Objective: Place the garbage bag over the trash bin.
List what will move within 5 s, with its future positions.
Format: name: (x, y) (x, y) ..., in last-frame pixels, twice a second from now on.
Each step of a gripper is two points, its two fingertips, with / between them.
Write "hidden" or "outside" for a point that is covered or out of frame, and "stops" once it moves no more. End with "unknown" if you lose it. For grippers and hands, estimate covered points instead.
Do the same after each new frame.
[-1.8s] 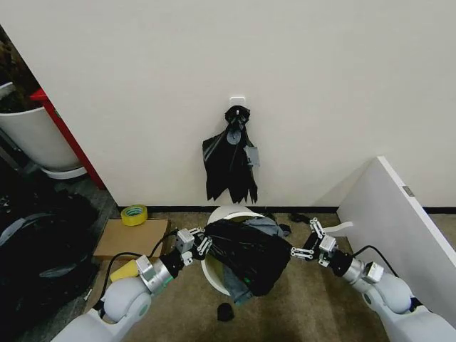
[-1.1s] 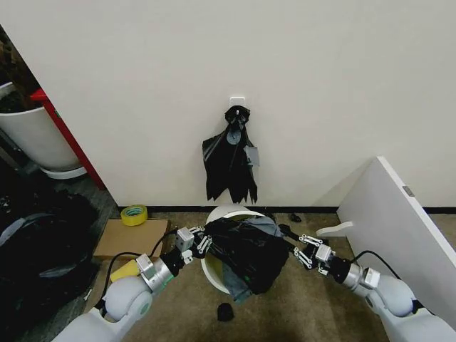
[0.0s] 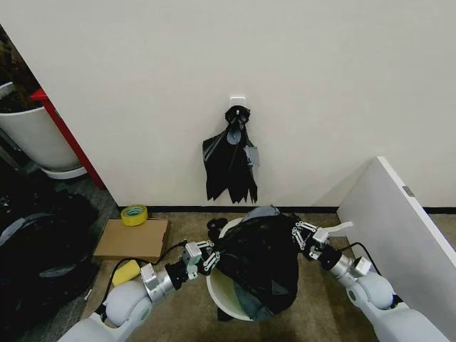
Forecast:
black garbage bag: (261, 261) (249, 243) (236, 225) (239, 226) (244, 227) stops
white trash bin: (251, 269) (243, 251) (234, 233) (237, 234) (241, 235) (242, 235) (243, 233) (242, 231) stops
robot's left gripper: (231, 238)/(232, 239) (220, 215)/(221, 216) (201, 210)/(202, 210) (204, 211)/(205, 211) (207, 211)/(208, 212) (209, 211)/(210, 211) (210, 209)/(211, 209) (208, 207)/(209, 207) stops
robot's right gripper: (281, 215)/(281, 216) (290, 231)/(288, 234) (296, 224)/(283, 240) (267, 250)/(257, 274) (262, 245)/(251, 265) (260, 248)/(252, 268) (257, 258)/(256, 258) (253, 261)/(253, 262) (245, 297)/(245, 297) (249, 249)/(245, 258) (257, 250)/(247, 278)

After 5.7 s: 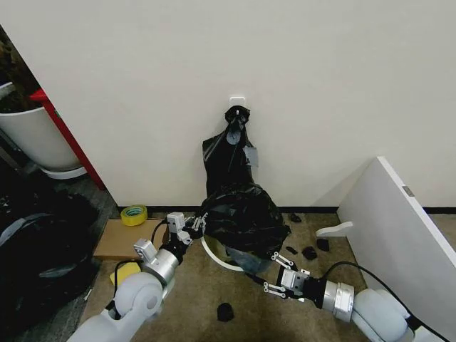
black garbage bag: (244, 224) (244, 224) (247, 230) (258, 233) (250, 224) (248, 228) (249, 232) (255, 236) (265, 245) (272, 252) (269, 251)
white trash bin: (241, 229) (241, 229) (245, 231) (257, 234) (249, 226) (247, 230) (248, 233) (255, 238) (264, 246) (271, 252) (268, 252)
robot's left gripper: (207, 207)/(208, 207) (207, 207)/(208, 207) (207, 206)/(209, 206) (218, 209)/(219, 209) (211, 205)/(213, 205) (209, 210)/(210, 210) (213, 209)/(215, 210) (220, 212)/(221, 212) (230, 223)/(232, 223) stops
robot's right gripper: (254, 255)/(249, 273) (252, 265)/(252, 265) (238, 294)/(238, 294) (250, 282)/(250, 282) (269, 278)/(268, 282) (290, 222)/(282, 244) (260, 227)/(252, 229) (274, 224)/(274, 224) (267, 219)/(266, 219) (274, 218)/(274, 218) (250, 219)/(250, 219)

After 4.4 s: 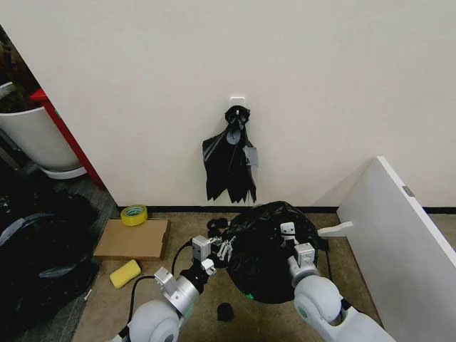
robot's right gripper: (271, 217)/(271, 217) (254, 222)/(254, 222) (259, 220)/(259, 220) (259, 230)/(259, 230) (250, 255)/(250, 255) (258, 250)/(258, 250) (255, 244)/(255, 244) (265, 244)/(265, 244) (260, 233)/(259, 233) (268, 236)/(268, 236) (258, 232)/(258, 232)

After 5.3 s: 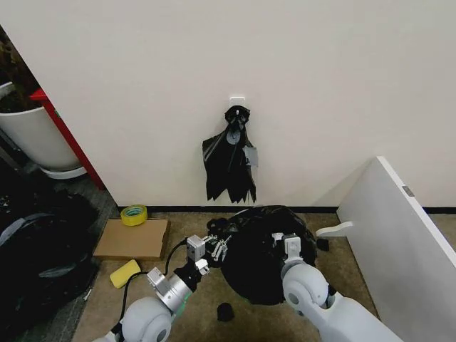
black garbage bag: (268, 254) (268, 255) (266, 253) (266, 252) (268, 254) (265, 248) (250, 227) (245, 221) (238, 217) (233, 214) (235, 212)
white trash bin: (266, 254) (267, 255) (265, 253) (265, 251) (267, 253) (264, 248) (249, 229) (246, 224) (240, 221) (235, 219) (236, 216)
robot's left gripper: (231, 226)/(233, 226) (232, 226)/(233, 227) (228, 221)/(229, 221) (228, 221)/(230, 222) (231, 223)/(232, 223) (232, 223)/(233, 224) (213, 209)/(214, 209) (212, 216)/(213, 215) (200, 210)/(201, 210) (197, 209)/(197, 208) (200, 208)/(201, 207)
robot's right gripper: (264, 229)/(264, 229) (259, 232)/(259, 232) (250, 256)/(250, 256) (249, 248)/(249, 248) (247, 244)/(247, 244) (252, 242)/(252, 242) (224, 232)/(213, 243) (274, 198)/(242, 213) (297, 240)/(267, 239) (294, 247)/(265, 246) (281, 245)/(255, 248)

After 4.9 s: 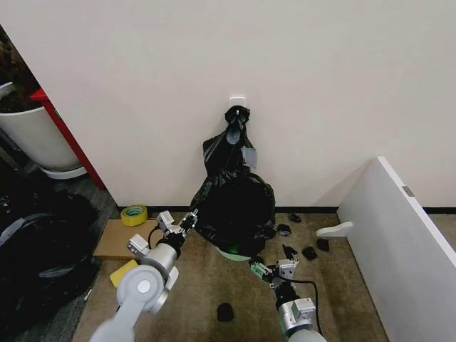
black garbage bag: (234, 212) (236, 211) (239, 215) (238, 211) (237, 226) (237, 246) (236, 264) (237, 270) (237, 265) (236, 276) (238, 280)
white trash bin: (235, 217) (237, 214) (243, 217) (240, 213) (238, 225) (237, 241) (236, 256) (238, 259) (236, 251) (236, 266) (239, 270)
robot's left gripper: (200, 209)/(201, 208) (203, 209)/(204, 208) (207, 220)/(208, 220) (204, 212)/(205, 211) (202, 215)/(203, 215) (210, 227)/(211, 228) (211, 236)/(212, 237) (215, 240)/(216, 241) (218, 244)/(219, 245) (214, 243)/(215, 245) (217, 246)/(218, 248)
robot's right gripper: (280, 245)/(253, 247) (286, 242)/(259, 247) (284, 236)/(259, 246) (290, 254)/(264, 262) (321, 237)/(294, 234) (312, 198)/(297, 207) (283, 209)/(268, 232) (269, 217)/(256, 243) (270, 212)/(257, 236) (273, 215)/(265, 244) (273, 217)/(264, 244)

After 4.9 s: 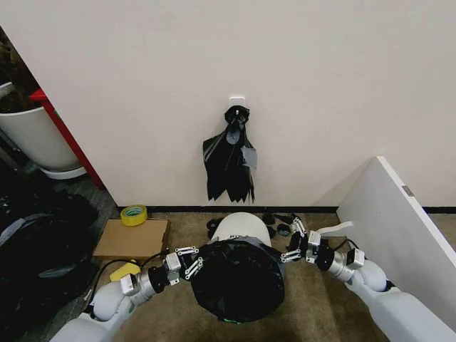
black garbage bag: (238, 279) (238, 284) (237, 285) (236, 281) (232, 259) (232, 247) (235, 251) (237, 255) (237, 257) stops
white trash bin: (239, 269) (239, 274) (237, 279) (236, 278) (233, 259) (233, 250) (235, 254) (238, 257) (237, 259) stops
robot's left gripper: (217, 246)/(218, 247) (220, 248)/(221, 250) (224, 249)/(224, 251) (217, 245)/(217, 246) (211, 237)/(212, 238) (198, 218)/(199, 218) (207, 233)/(208, 232) (205, 239)/(206, 238) (201, 250)/(207, 247) (189, 252)/(207, 247) (186, 254)/(205, 245)
robot's right gripper: (274, 217)/(264, 243) (269, 219)/(260, 244) (267, 210)/(254, 232) (284, 194)/(267, 213) (292, 186)/(272, 203) (300, 177)/(272, 191) (304, 171)/(276, 184) (295, 177)/(266, 192) (294, 179)/(266, 194) stops

